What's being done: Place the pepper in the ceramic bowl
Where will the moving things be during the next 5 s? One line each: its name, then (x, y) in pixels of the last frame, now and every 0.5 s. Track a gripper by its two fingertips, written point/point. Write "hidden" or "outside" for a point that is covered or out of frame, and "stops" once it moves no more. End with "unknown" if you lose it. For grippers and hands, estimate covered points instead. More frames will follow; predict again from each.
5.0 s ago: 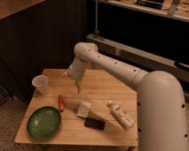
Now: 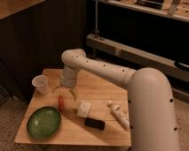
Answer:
robot's right gripper: (73, 100)/(53, 93) (72, 102)/(52, 95) (73, 104)/(53, 97) (73, 105)/(53, 98) (74, 107)/(53, 100) (74, 108)/(53, 101) (74, 109)/(53, 102) (74, 111)/(53, 104) (74, 111)/(54, 104) (69, 106)/(48, 103) (66, 105)/(45, 101)

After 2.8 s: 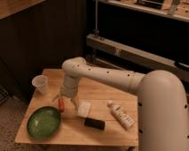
robot's right gripper: (74, 109)/(53, 102) (74, 110)/(53, 103) (74, 111)/(53, 104) (73, 109)/(52, 104) (66, 104)/(45, 101) (67, 107)/(47, 104) (69, 104)/(50, 102) (71, 103)/(52, 100) (69, 102)/(50, 100) (68, 102)/(49, 100) (66, 104)/(47, 104)

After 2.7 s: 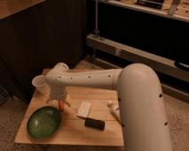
robot's right gripper: (67, 106)/(47, 103) (71, 104)/(51, 101) (70, 102)/(51, 100) (69, 102)/(50, 100) (67, 102)/(47, 101) (66, 104)/(49, 103) (60, 105)/(54, 105) (58, 105)/(56, 105) stops

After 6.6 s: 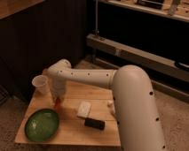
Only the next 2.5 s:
red pepper: (58, 104) (57, 103) (54, 105) (53, 106) (51, 108) (50, 109)
robot's right gripper: (57, 102)/(54, 102) (56, 102)/(54, 102) (54, 103)/(52, 104) (51, 105)/(50, 105) (49, 107)/(47, 107) (49, 107)/(47, 108)

